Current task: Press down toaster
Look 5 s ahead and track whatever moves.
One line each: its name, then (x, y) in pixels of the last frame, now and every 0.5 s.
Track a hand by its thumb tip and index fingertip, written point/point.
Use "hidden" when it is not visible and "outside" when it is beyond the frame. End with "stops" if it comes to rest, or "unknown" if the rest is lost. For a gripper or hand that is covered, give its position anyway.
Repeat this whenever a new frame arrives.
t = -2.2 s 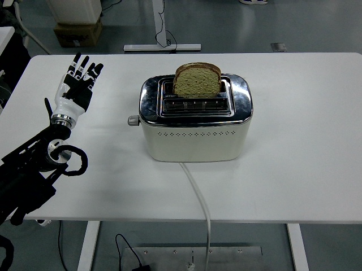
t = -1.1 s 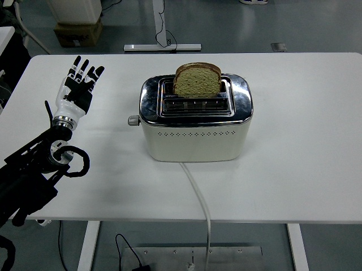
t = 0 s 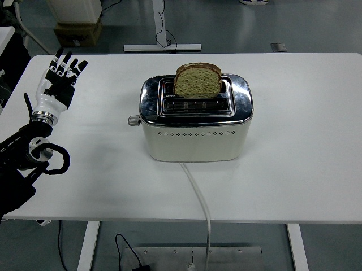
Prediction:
black and white robot hand: (86, 62)/(81, 68) (69, 68)/(61, 71) (83, 85)/(73, 81) (93, 96)/(81, 82) (101, 111)/(91, 88) (96, 126)/(87, 97) (96, 138)/(93, 98) (91, 145)/(99, 96) (90, 153)/(105, 102) (98, 163)/(118, 113) (103, 166)/(125, 117)

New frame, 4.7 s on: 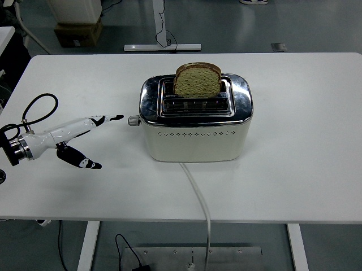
slice of bread: (197, 82) (197, 82) (197, 82) (197, 84) (197, 87) (197, 92) (197, 95) (198, 97) (192, 81) (197, 84) (197, 84)
silver toaster lever: (134, 120) (134, 120) (134, 120) (134, 121) (134, 124) (135, 127) (136, 130) (138, 132) (134, 121) stops
black and white robot hand: (101, 167)/(123, 117) (104, 165)/(126, 116) (108, 165)/(131, 116) (109, 168)/(132, 119) (112, 170)/(134, 122) (112, 174)/(134, 125) (111, 177)/(133, 129) (113, 180)/(133, 131) (110, 183)/(130, 136) (111, 158)/(116, 111) (95, 115)/(86, 85)

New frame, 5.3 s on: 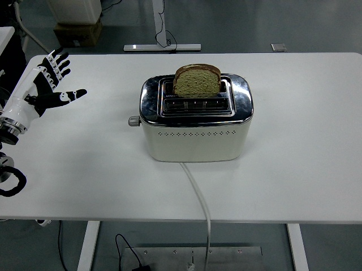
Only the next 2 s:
black and white robot hand: (86, 91)/(70, 71) (84, 77)/(73, 72) (83, 76)/(77, 78) (82, 79)/(80, 82) (83, 79)/(82, 84)

